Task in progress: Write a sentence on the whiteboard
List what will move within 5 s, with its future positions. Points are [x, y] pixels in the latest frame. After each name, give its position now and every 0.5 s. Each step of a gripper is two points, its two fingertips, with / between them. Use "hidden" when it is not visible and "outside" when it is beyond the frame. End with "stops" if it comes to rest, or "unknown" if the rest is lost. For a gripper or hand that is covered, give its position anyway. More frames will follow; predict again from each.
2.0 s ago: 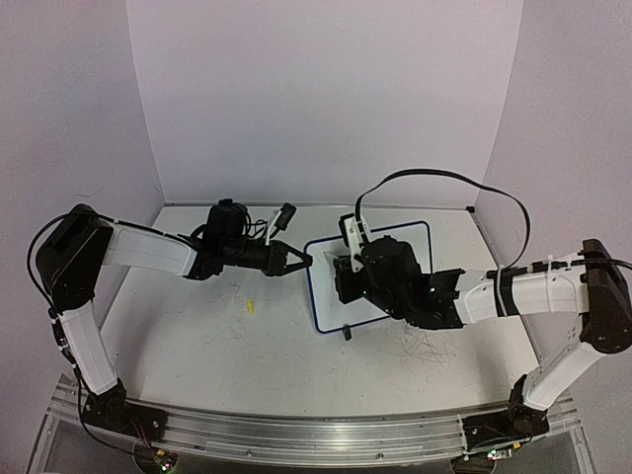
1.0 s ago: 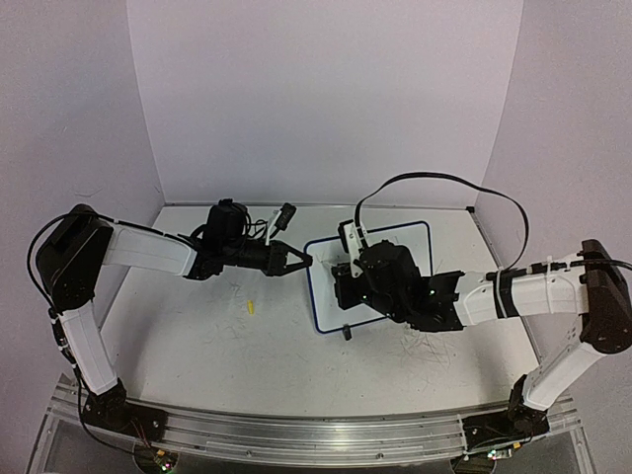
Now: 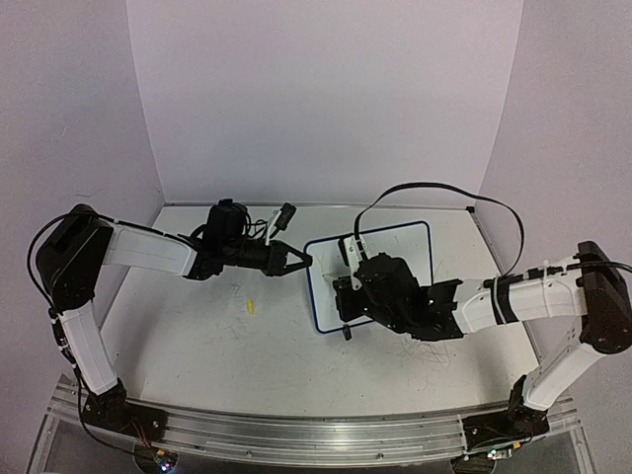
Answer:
white marker pen: [339, 282] [342, 276] [344, 269] [343, 271] [342, 270] [343, 274] [345, 279] [347, 275] [345, 269] [344, 270] [351, 267]
right gripper: [332, 283]/[337, 278] [335, 277]/[340, 272] [338, 271]/[343, 266] [337, 273]/[342, 268] [336, 271]/[341, 266] [337, 275]/[342, 270] [338, 280]/[343, 275] [340, 276]/[345, 271] [338, 270]/[343, 265] [338, 271]/[343, 266] [344, 268]/[349, 263]

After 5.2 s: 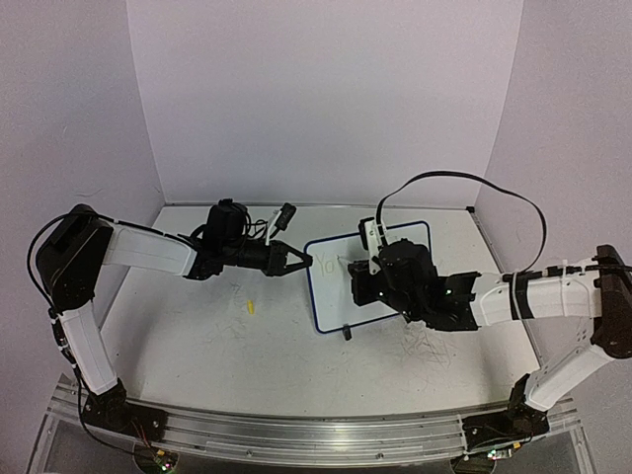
white marker pen: [354, 266] [350, 266] [350, 270] [351, 277] [355, 276] [356, 263] [356, 265] [357, 276] [366, 270] [361, 265] [362, 264]
right gripper: [347, 267]/[352, 262] [345, 267]/[349, 262] [344, 271]/[349, 266] [344, 278]/[349, 274] [348, 277]/[353, 272] [349, 264]/[354, 259] [350, 267]/[355, 262] [351, 277]/[355, 272] [359, 271]/[364, 266] [355, 265]/[360, 261] [355, 265]/[360, 260]

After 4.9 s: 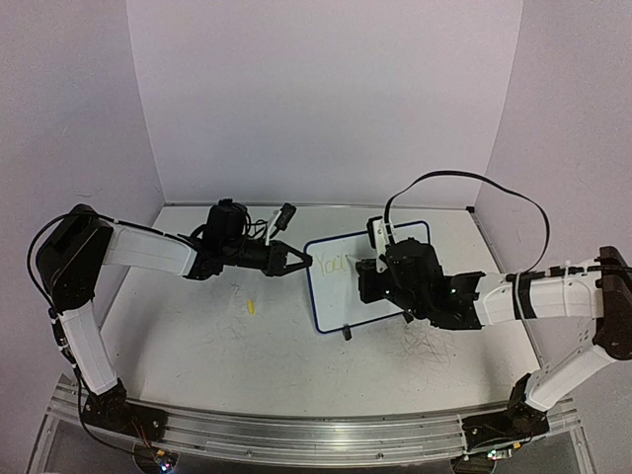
white marker pen: [361, 264] [362, 269] [366, 264] [365, 260] [365, 263] [368, 275] [368, 275] [366, 263] [367, 263] [372, 257] [371, 267]
right gripper: [354, 265]/[359, 260] [355, 270]/[360, 265] [359, 265]/[364, 260] [358, 261]/[363, 256] [358, 264]/[363, 259] [361, 276]/[366, 271] [361, 276]/[366, 271] [360, 264]/[364, 259] [360, 264]/[365, 259] [365, 258]/[370, 253] [364, 268]/[369, 263]

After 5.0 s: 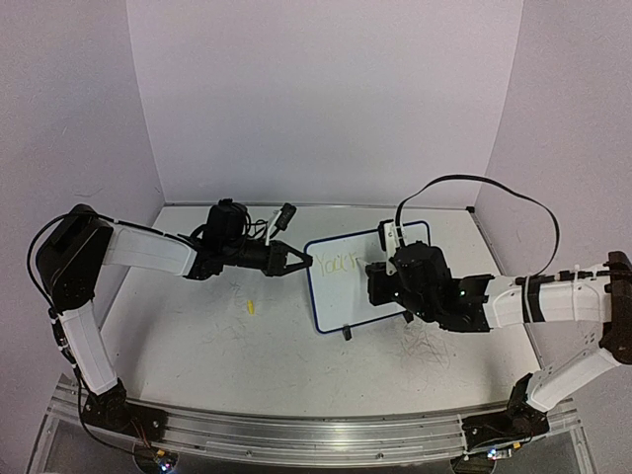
white marker pen: [371, 267] [372, 269] [375, 265] [375, 264] [374, 264] [374, 270] [384, 266] [404, 253] [407, 253] [401, 255] [402, 257]
left gripper: [312, 258]/[312, 263] [312, 258]/[312, 263] [312, 258]/[312, 263] [312, 258]/[312, 263] [312, 258]/[312, 263] [312, 258]/[312, 263] [312, 258]/[312, 264] [313, 260]/[313, 266] [301, 249]/[301, 255] [289, 258]/[290, 264] [305, 273]/[305, 279]
right gripper: [364, 268]/[369, 263] [365, 270]/[370, 265] [369, 266]/[373, 262] [368, 265]/[373, 260] [367, 265]/[372, 260] [367, 271]/[372, 266] [378, 267]/[383, 262] [398, 254]/[403, 249] [400, 254]/[405, 249] [395, 256]/[400, 250] [396, 257]/[401, 252]

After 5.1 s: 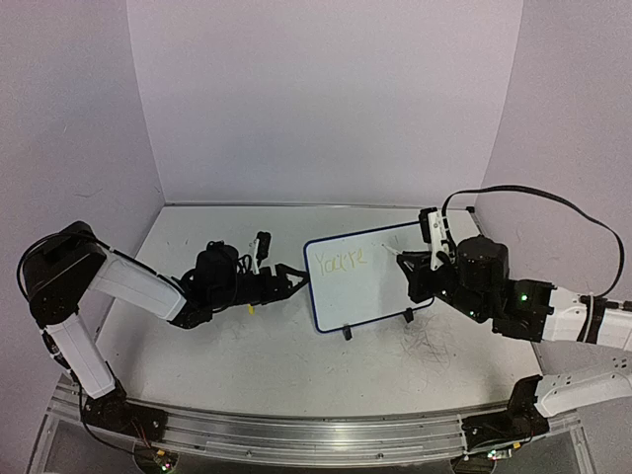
left gripper: [308, 275]/[308, 280] [310, 271]/[310, 276] [306, 270]/[306, 276] [309, 252]/[309, 257] [311, 254]/[311, 260] stops

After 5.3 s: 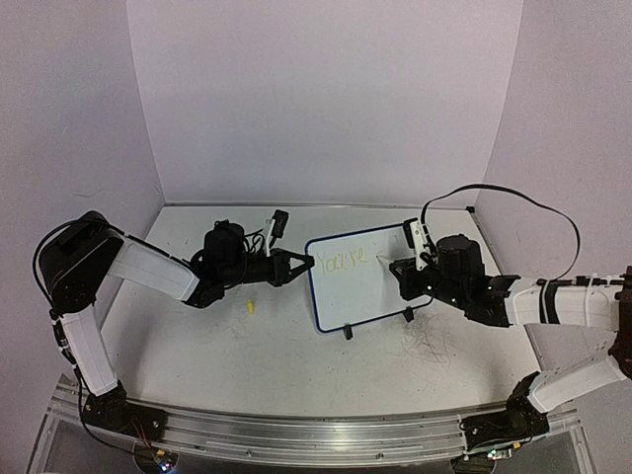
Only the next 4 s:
white marker pen: [395, 265] [398, 264] [400, 262] [399, 259] [398, 257] [398, 257] [403, 262] [417, 246] [412, 253]
right gripper: [389, 266]/[394, 261] [392, 265]/[397, 260] [393, 263]/[398, 258] [392, 261]/[397, 256] [391, 259]/[396, 254] [391, 259]/[396, 254] [396, 263]/[401, 258] [411, 247]/[416, 242] [406, 254]/[411, 249]

